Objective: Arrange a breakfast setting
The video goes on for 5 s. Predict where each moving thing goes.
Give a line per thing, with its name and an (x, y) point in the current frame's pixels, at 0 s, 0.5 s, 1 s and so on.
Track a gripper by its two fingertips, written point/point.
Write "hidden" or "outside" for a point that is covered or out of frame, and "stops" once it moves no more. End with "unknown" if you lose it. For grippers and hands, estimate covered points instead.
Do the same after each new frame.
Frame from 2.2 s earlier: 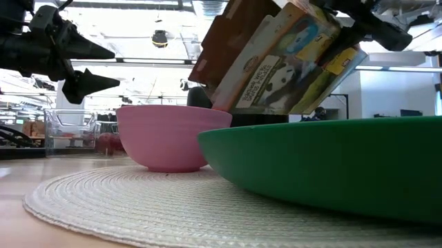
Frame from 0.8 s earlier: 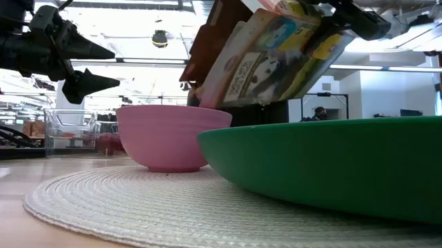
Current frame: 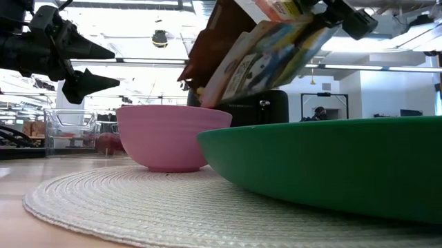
panda cereal box: (264, 41) (259, 37) (256, 38) (265, 42) (264, 42) (262, 40) (259, 40) (255, 39) (254, 40) (253, 41) (262, 46)
robot's right gripper: (296, 40)/(284, 26) (290, 35)/(277, 20) (286, 36)/(274, 21) (297, 46)/(284, 32) (296, 43)/(282, 30) (294, 42)/(280, 28) (288, 41)/(275, 27) (285, 36)/(271, 23) (283, 37)/(270, 24) (281, 36)/(267, 23) (293, 44)/(280, 32)

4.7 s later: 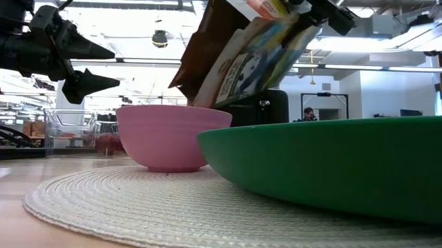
panda cereal box: (252, 42) (268, 48) (267, 44) (257, 36) (261, 37) (278, 30) (295, 23) (316, 13) (335, 25) (345, 58) (348, 84)
robot's right gripper: (283, 40)/(270, 27) (301, 47)/(288, 35) (298, 42)/(284, 30) (286, 37)/(272, 24) (289, 41)/(276, 28) (305, 44)/(293, 32) (321, 35)/(314, 27) (319, 10)/(325, 6) (331, 30)/(344, 29) (337, 71)/(351, 72) (340, 101)/(355, 102)

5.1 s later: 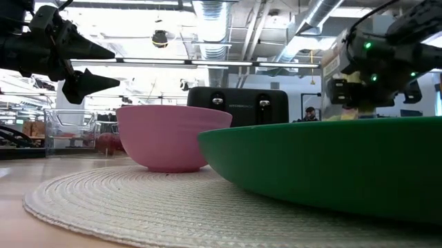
panda cereal box: (348, 87) (345, 96) stops
robot's right gripper: (341, 104)/(356, 104) (335, 115)/(357, 116) (328, 111)/(358, 115) (331, 103)/(361, 108) (339, 94)/(364, 108) (336, 14)/(341, 48) outside/(328, 10) outside/(342, 31) (375, 16)/(347, 52) (372, 41)/(347, 74) (372, 42)/(347, 74)

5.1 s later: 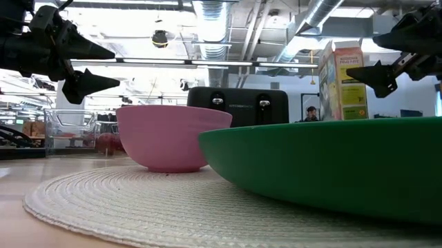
robot's left gripper: (119, 82)/(115, 58) (119, 85)/(118, 59) (113, 69)/(119, 40) (98, 67)/(115, 42) (105, 68)/(122, 42) (116, 68)/(139, 54) (109, 98)/(138, 92) (100, 112)/(130, 111) (106, 116)/(136, 112) (111, 117)/(141, 110) (127, 116)/(151, 106)

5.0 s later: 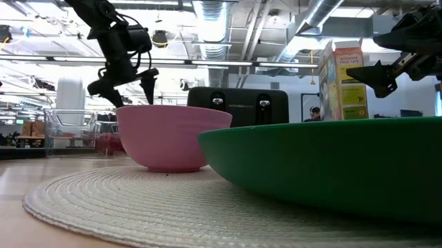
robot's left gripper: (127, 116)/(151, 106) (149, 102)/(163, 97) (169, 61)/(168, 51) (167, 84)/(168, 74) (123, 89)/(132, 92) (100, 97)/(117, 104) (104, 106)/(120, 111) (123, 111)/(135, 109) (115, 115)/(130, 114) (109, 114)/(124, 115) (98, 118)/(117, 124)

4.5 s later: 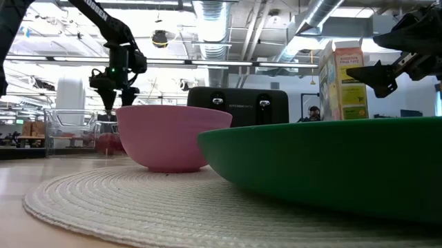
red apple: (109, 144) (109, 144) (109, 144) (109, 144) (114, 143) (119, 142) (120, 141) (121, 142) (121, 143) (121, 143) (130, 111)
robot's left gripper: (109, 114)/(124, 115) (98, 118)/(117, 124) (104, 124)/(122, 128) (82, 112)/(102, 119) (74, 129)/(96, 134) (87, 137)/(109, 138) (102, 140)/(123, 138) (110, 146)/(132, 143) (109, 147)/(127, 146) (111, 142)/(127, 142) (111, 116)/(128, 119)

